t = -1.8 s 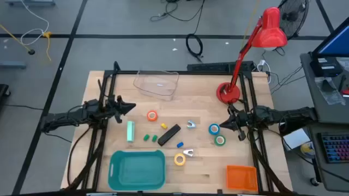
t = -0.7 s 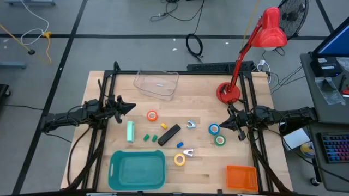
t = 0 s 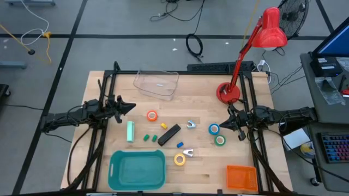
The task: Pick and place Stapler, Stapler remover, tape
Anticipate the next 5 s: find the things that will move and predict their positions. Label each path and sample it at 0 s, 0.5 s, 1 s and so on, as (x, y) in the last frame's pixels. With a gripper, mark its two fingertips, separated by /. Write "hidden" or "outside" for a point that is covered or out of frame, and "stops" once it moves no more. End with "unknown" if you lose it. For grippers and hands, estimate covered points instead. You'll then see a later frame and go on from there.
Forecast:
robot's left gripper: (136, 105)/(136, 105) (136, 105)/(136, 105) (136, 105)/(136, 105) (136, 105)/(136, 105) (133, 96)/(133, 96) (125, 89)/(125, 89) (137, 102)/(137, 102) (146, 105)/(146, 105) (146, 110)/(150, 115) (148, 110)/(152, 115) (149, 111)/(150, 112)
robot's right gripper: (220, 126)/(220, 126) (220, 126)/(220, 126) (220, 126)/(220, 126) (221, 111)/(221, 111) (229, 95)/(229, 95) (231, 91)/(231, 91) (229, 92)/(229, 92) (228, 93)/(228, 93) stops

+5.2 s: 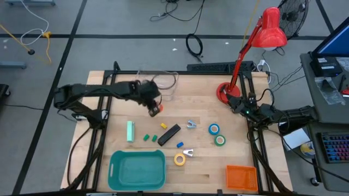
orange tape roll: (158, 108) hidden (158, 89) stops
blue tape roll: (214, 129) (214, 129) (214, 129) (214, 129) (214, 129) (214, 129) (214, 129) (214, 129) (215, 130) (195, 114) (185, 96)
robot's left gripper: (157, 102)/(158, 103) (156, 84)/(157, 84) (154, 84)/(157, 87) (157, 81)/(161, 84) (160, 83)/(163, 87) (160, 87)/(163, 91) (158, 91)/(160, 95) (158, 91)/(160, 95) (158, 91)/(160, 95) (165, 97)/(167, 99) (172, 95)/(169, 93)
robot's right gripper: (225, 94)/(225, 94) (223, 96)/(223, 96) (223, 96)/(223, 96) (221, 98)/(221, 98) (230, 94)/(230, 94) (199, 117)/(199, 117) (220, 128)/(222, 126) (217, 128)/(221, 125) (217, 127)/(219, 126) (194, 110)/(195, 110) (184, 94)/(185, 93)

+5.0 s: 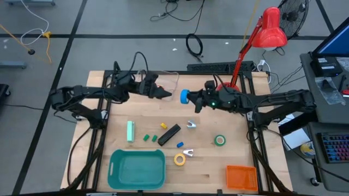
blue tape roll: (185, 96) (182, 96) (181, 95) (173, 93) (166, 90) (158, 87) (148, 84) (146, 85) (148, 86) stops
robot's left gripper: (172, 95)/(169, 93) (177, 97)/(176, 96) (178, 95)/(176, 95) (180, 97)/(179, 97) (173, 86)/(173, 86) (150, 83)/(151, 83) (150, 86)/(151, 86) (146, 84)/(150, 86) (152, 86)/(155, 87) (157, 121)/(159, 125) (158, 136)/(161, 138)
robot's right gripper: (184, 94)/(185, 93) (181, 93)/(182, 92) (180, 93)/(181, 92) (179, 93)/(180, 92) (181, 96)/(183, 93) (182, 99)/(183, 94) (182, 101)/(183, 96) (183, 102)/(184, 97) (183, 102)/(184, 97) (182, 117)/(183, 112) (198, 145)/(199, 139)

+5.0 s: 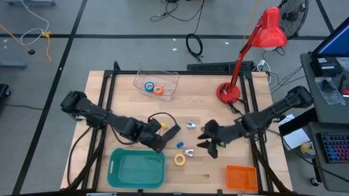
small green block: hidden (146, 138) hidden hidden hidden hidden hidden hidden hidden hidden (154, 162)
robot's left gripper: (158, 136)/(161, 138) (144, 129)/(147, 131) (145, 134)/(148, 138) (142, 134)/(148, 139) (143, 136)/(145, 138) (142, 140)/(144, 142) (148, 164)/(149, 166) (151, 162)/(152, 165) (151, 159)/(153, 164) (150, 148)/(153, 152) (155, 124)/(158, 126)

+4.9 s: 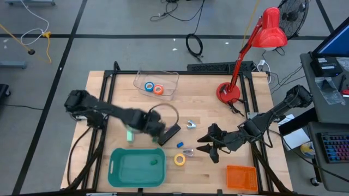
small yellow block: (164, 126) (164, 126) (164, 126) hidden hidden hidden hidden hidden hidden hidden (154, 154)
robot's left gripper: (152, 127)/(155, 129) (159, 125)/(160, 128) (159, 123)/(157, 129) (165, 121)/(162, 129) (162, 121)/(160, 129) (161, 123)/(160, 127) (162, 122)/(160, 129) (164, 124)/(162, 130) (157, 119)/(156, 121) (155, 123)/(156, 126) (150, 161)/(151, 163)
robot's right gripper: (196, 148)/(198, 141) (196, 148)/(198, 142) (195, 143)/(197, 137) stops

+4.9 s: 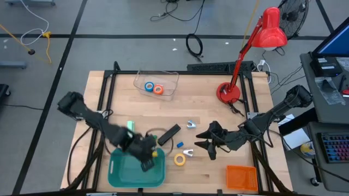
small yellow block: (154, 154) hidden hidden hidden (153, 167) stops
mint green stapler: (130, 131) (130, 131) (130, 131) (130, 131) (130, 131) (130, 131) (130, 131) (130, 131) (131, 131) (132, 128) (137, 140)
robot's left gripper: (151, 156)/(152, 158) (145, 168)/(146, 171) (148, 167)/(149, 169) (148, 165)/(150, 171) (147, 156)/(149, 161) (128, 124)/(133, 127) (120, 126)/(125, 128) (121, 129)/(130, 130) (125, 130)/(134, 133) (130, 130)/(134, 131) (135, 141)/(137, 144)
robot's right gripper: (195, 143)/(196, 137) (195, 144)/(196, 138) (195, 144)/(196, 138) (195, 144)/(196, 138) (195, 144)/(196, 138) (192, 135)/(194, 130) (190, 130)/(193, 125) (190, 124)/(193, 120) (189, 122)/(193, 117) stops

